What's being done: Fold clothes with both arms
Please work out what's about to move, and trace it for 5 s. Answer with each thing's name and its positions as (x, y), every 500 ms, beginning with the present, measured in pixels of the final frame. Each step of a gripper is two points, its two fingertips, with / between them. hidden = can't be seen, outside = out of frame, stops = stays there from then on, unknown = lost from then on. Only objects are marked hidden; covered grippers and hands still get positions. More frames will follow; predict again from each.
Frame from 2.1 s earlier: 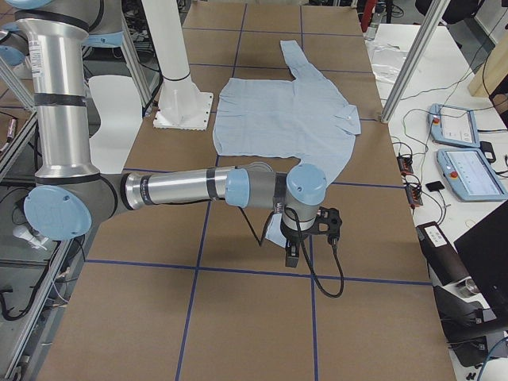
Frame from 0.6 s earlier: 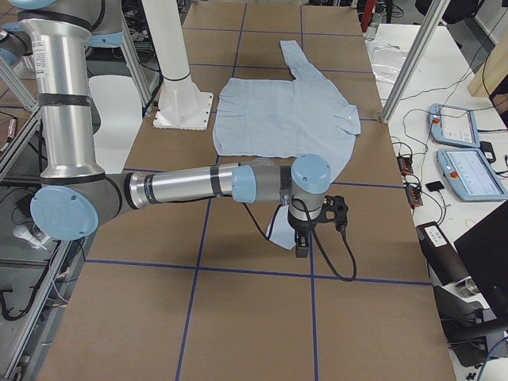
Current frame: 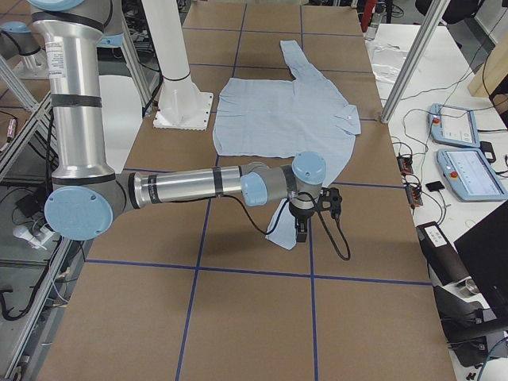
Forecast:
robot's right gripper: (298, 214)/(299, 239) (283, 212)/(286, 235) (278, 218)/(278, 240) (275, 222)/(275, 243) (275, 225)/(276, 244) (275, 226)/(276, 244) (272, 229)/(272, 246) (272, 231)/(271, 244) (273, 226)/(273, 238) (272, 227)/(272, 238) (271, 234)/(271, 235)

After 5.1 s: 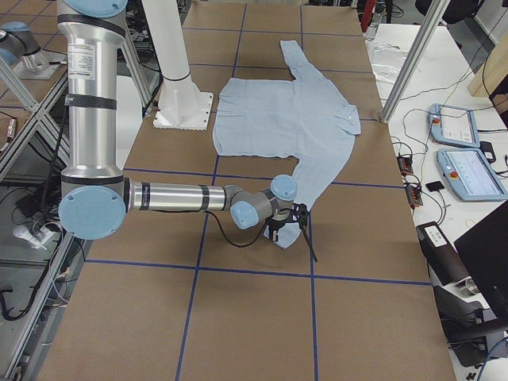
light blue shirt: (290, 130) (290, 127) (290, 125) (289, 120) (288, 118) stops
robot's right gripper: (271, 235)/(271, 235) (277, 224)/(277, 224) (291, 178)/(291, 178) (309, 113)/(309, 114) (312, 78)/(313, 78) (312, 77)/(312, 77) (310, 82)/(310, 82) (306, 84)/(307, 85) (303, 82)/(303, 82) (301, 81)/(301, 82) (297, 73)/(303, 82)

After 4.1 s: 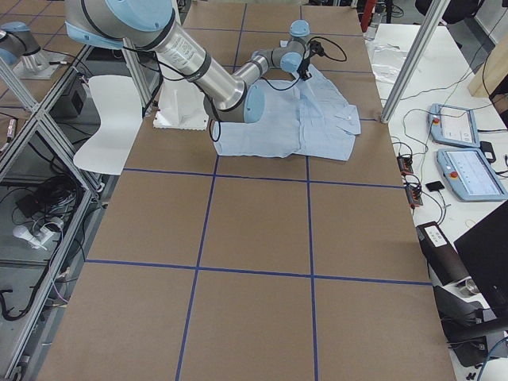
robot's right gripper: (303, 82)/(303, 82) (300, 80)/(302, 82) (296, 72)/(304, 83) (297, 81)/(299, 95) (296, 91)/(296, 104) (295, 98)/(294, 110) (294, 103)/(294, 110) (294, 107)/(293, 112) stops

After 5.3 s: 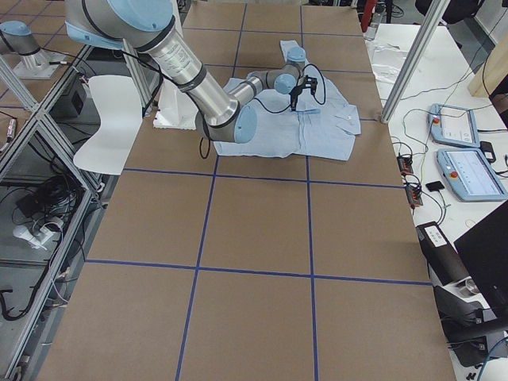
robot's left gripper: outside outside outside outside outside outside outside/(300, 2) (290, 15)/(292, 20) (283, 28)/(286, 34) (282, 33)/(285, 38) (281, 37)/(283, 40)
robot's right gripper: (293, 110)/(293, 110) (295, 101)/(295, 101) (302, 91)/(302, 91) (307, 82)/(307, 82) (309, 76)/(310, 81) (309, 67)/(311, 82) (311, 69)/(311, 84) (311, 89)/(312, 103) (308, 102)/(311, 117) stops

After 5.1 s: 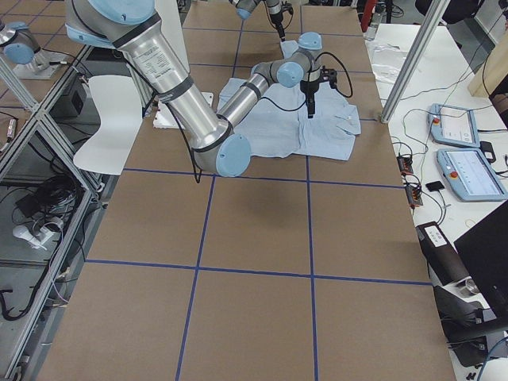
robot's left gripper: (281, 37)/(283, 41) (281, 38)/(283, 42) (282, 38)/(284, 42) (282, 39)/(283, 42) (282, 39)/(283, 42) (281, 40)/(283, 43) (281, 40)/(283, 43) (282, 42)/(282, 42) (285, 40)/(285, 40) (303, 39)/(303, 39) (316, 39)/(316, 39)
robot's right gripper: (308, 104)/(310, 118) (308, 104)/(310, 118) (307, 104)/(309, 118) (307, 104)/(309, 118) (307, 104)/(309, 118) (307, 104)/(309, 118) (307, 104)/(309, 118) (307, 104)/(309, 118) (305, 107)/(307, 121) (296, 118)/(298, 133) (291, 131)/(293, 147)

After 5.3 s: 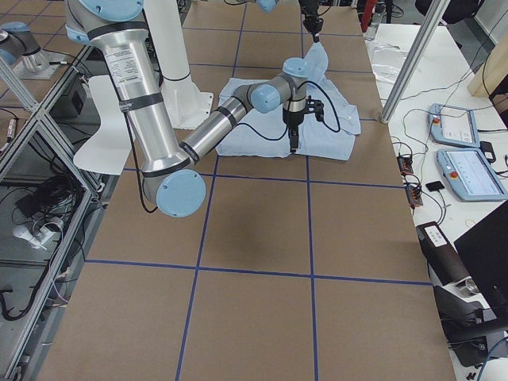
robot's left gripper: (317, 43)/(317, 43) (317, 60)/(317, 60) (308, 80)/(308, 80) (293, 114)/(294, 114) (281, 126)/(285, 128) (278, 102)/(284, 107) (272, 72)/(274, 77) (268, 62)/(269, 68) stops
robot's right gripper: (291, 136)/(293, 152) (290, 139)/(292, 155) (290, 139)/(292, 155) (291, 139)/(293, 154) (291, 139)/(293, 154) (286, 135)/(288, 151) (269, 134)/(268, 150) (239, 136)/(238, 151) (227, 143)/(225, 157) (225, 147)/(223, 160) (223, 149)/(222, 157)

